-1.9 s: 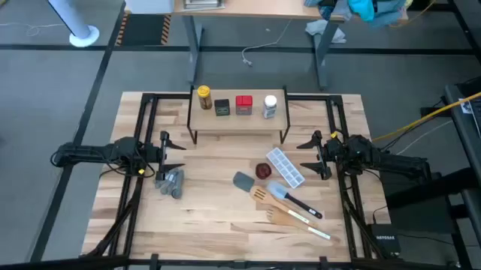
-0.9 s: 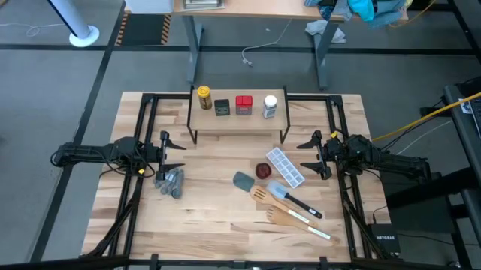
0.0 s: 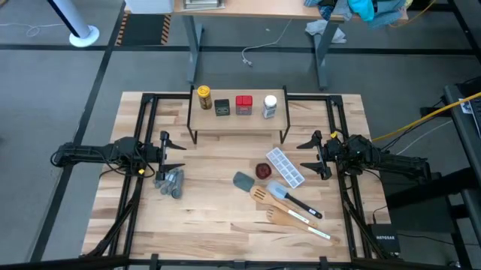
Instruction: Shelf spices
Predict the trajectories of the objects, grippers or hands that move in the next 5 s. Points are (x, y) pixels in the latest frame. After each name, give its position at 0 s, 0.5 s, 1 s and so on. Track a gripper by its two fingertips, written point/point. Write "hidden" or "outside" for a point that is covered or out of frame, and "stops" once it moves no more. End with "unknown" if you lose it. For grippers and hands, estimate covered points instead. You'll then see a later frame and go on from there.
white-capped spice bottle: (270, 106) (270, 106) (270, 106) (270, 106) (270, 106) (270, 106) (269, 106) (268, 106) (267, 106) (266, 110) (262, 128)
robot's right gripper: (300, 164)/(296, 149) (298, 160)/(297, 145) (298, 159)/(297, 144) (298, 155)/(297, 142) (301, 146)/(301, 131) (284, 128)/(290, 112) (276, 109)/(282, 94) (263, 115)/(265, 102) (260, 116)/(262, 106) (260, 115)/(262, 106) (253, 140)/(254, 128)

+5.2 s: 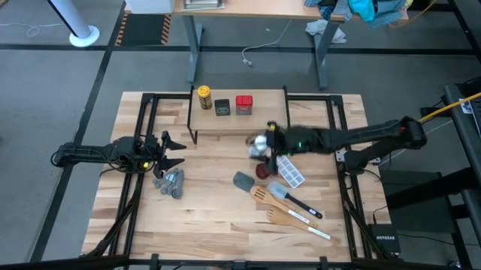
white-capped spice bottle: (257, 147) (243, 181) (236, 186) (237, 190) (237, 194) (237, 197) (237, 198) (237, 199) stops
robot's right gripper: (249, 157)/(250, 144) (233, 186)/(236, 173) (226, 192)/(230, 182) (231, 198)/(235, 187) (230, 202)/(236, 188) (228, 204)/(233, 188) (223, 204)/(229, 188) (225, 197)/(229, 188) (225, 194)/(231, 186) (222, 204)/(228, 190) (220, 204)/(225, 190)

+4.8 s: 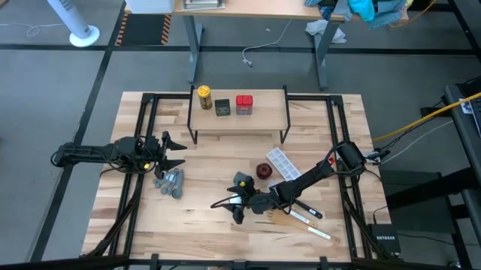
red-lidded spice tin: (243, 105) (243, 105) (243, 105) (243, 105) (243, 105) (243, 105) (243, 105) (243, 106) (241, 108) (240, 121) (243, 161)
robot's right gripper: (221, 204)/(227, 190) (221, 198)/(225, 182) (255, 162)/(263, 144) (282, 132)/(293, 117) (269, 110)/(279, 96) (254, 115)/(260, 101) (244, 114)/(249, 100) (239, 113)/(243, 102) (239, 113)/(241, 107) (237, 129)/(239, 121) (240, 172)/(240, 163)

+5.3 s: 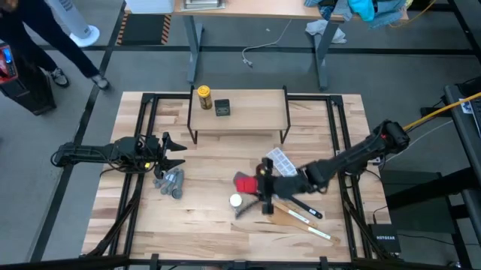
red-lidded spice tin: (246, 185) (253, 213) (256, 222) (255, 220) stops
robot's left gripper: (187, 149)/(186, 161) (187, 150)/(185, 161) (187, 152)/(185, 163) (187, 152)/(185, 163) (187, 152)/(185, 163) (187, 148)/(185, 159) (178, 126)/(181, 138) (171, 111)/(178, 122) (189, 99)/(195, 110) (194, 94)/(200, 105) (204, 93)/(208, 103)
robot's right gripper: (245, 192)/(246, 182) (253, 222)/(253, 212) (252, 227)/(252, 218) (249, 225)/(250, 216) (251, 229)/(253, 208) (258, 215)/(261, 195) (263, 193)/(269, 174) (255, 181)/(262, 162) stops

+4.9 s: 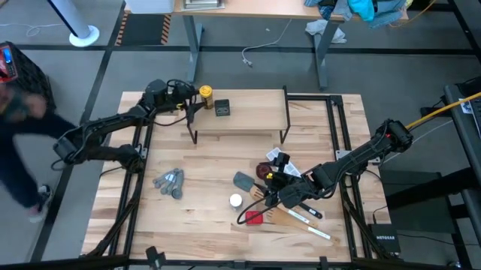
robot's left gripper: (203, 92)/(207, 102) (209, 96)/(212, 107) (211, 94)/(214, 105) (212, 96)/(214, 103) (211, 95)/(214, 104) (207, 87)/(210, 97) stops
robot's right gripper: (254, 183)/(260, 164) (254, 182)/(260, 163) (253, 183)/(259, 163) (253, 183)/(259, 163) (253, 183)/(259, 164) (253, 183)/(259, 164) (252, 185)/(258, 165) (250, 183)/(257, 164) (256, 165)/(259, 145) (278, 162)/(281, 144) (286, 155)/(292, 138)

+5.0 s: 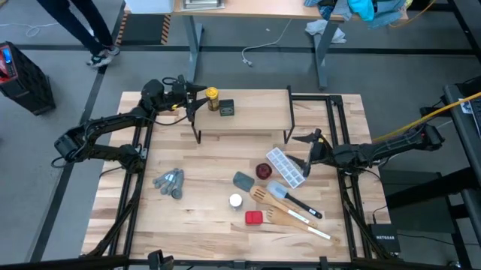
robot's left gripper: (207, 88)/(210, 98) (207, 88)/(210, 98) (207, 88)/(210, 98) (206, 87)/(209, 97) (206, 88)/(210, 98) (205, 86)/(211, 102) (208, 91)/(213, 107) (210, 92)/(216, 109) (208, 90)/(216, 105) stops

